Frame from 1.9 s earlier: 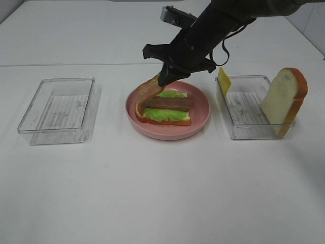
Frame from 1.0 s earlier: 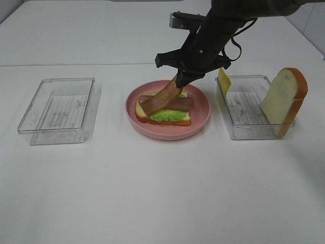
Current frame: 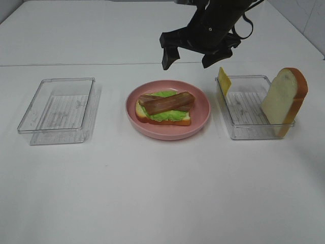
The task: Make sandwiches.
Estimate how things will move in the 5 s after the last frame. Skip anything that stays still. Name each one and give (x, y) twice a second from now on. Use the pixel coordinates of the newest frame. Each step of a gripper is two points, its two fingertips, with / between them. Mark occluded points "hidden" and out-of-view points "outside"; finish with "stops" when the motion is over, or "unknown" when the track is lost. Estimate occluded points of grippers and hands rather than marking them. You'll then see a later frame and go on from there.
yellow cheese slice: (224, 82) (224, 82) (224, 82) (224, 82) (225, 82) (214, 77) (192, 68) (170, 61) (159, 81) (153, 97) (157, 102)
black robot gripper: (165, 70)/(204, 68) (179, 71)/(218, 73) (194, 73)/(232, 78) (202, 78)/(234, 84) (214, 84)/(228, 87) (212, 81)/(215, 82) (191, 67)/(193, 69) (170, 56)/(172, 59) (160, 78)/(162, 81) (154, 90)/(161, 95) (166, 78)/(189, 89)

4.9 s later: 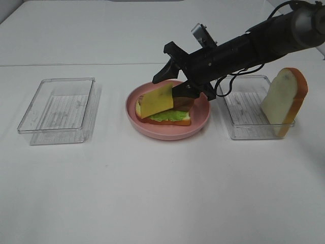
white bread slice: (284, 102) (284, 102) (284, 102) (284, 102) (284, 102) (284, 102) (283, 102) (250, 72) (218, 49) (184, 68) (160, 85)
black robot gripper: (153, 82)/(171, 94) (204, 66)/(237, 74) (255, 50)/(303, 54) (266, 67)/(315, 70) (269, 90)/(316, 93) (275, 96)/(305, 94) (282, 97)/(298, 93) (252, 65)/(263, 67) (221, 40)/(229, 48) (187, 61)/(196, 67) (162, 78)/(172, 84)

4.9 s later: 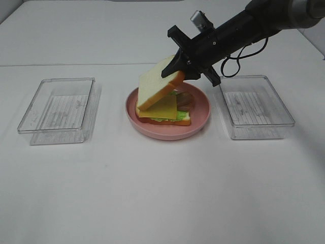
white bread slice: (160, 83) (161, 90) (161, 97) (164, 99) stops
black robot gripper: (162, 76)/(171, 82) (163, 83)/(175, 89) (165, 89)/(179, 97) (197, 64)/(229, 69) (255, 45)/(294, 49) (289, 49)/(324, 52) outside outside outside outside outside

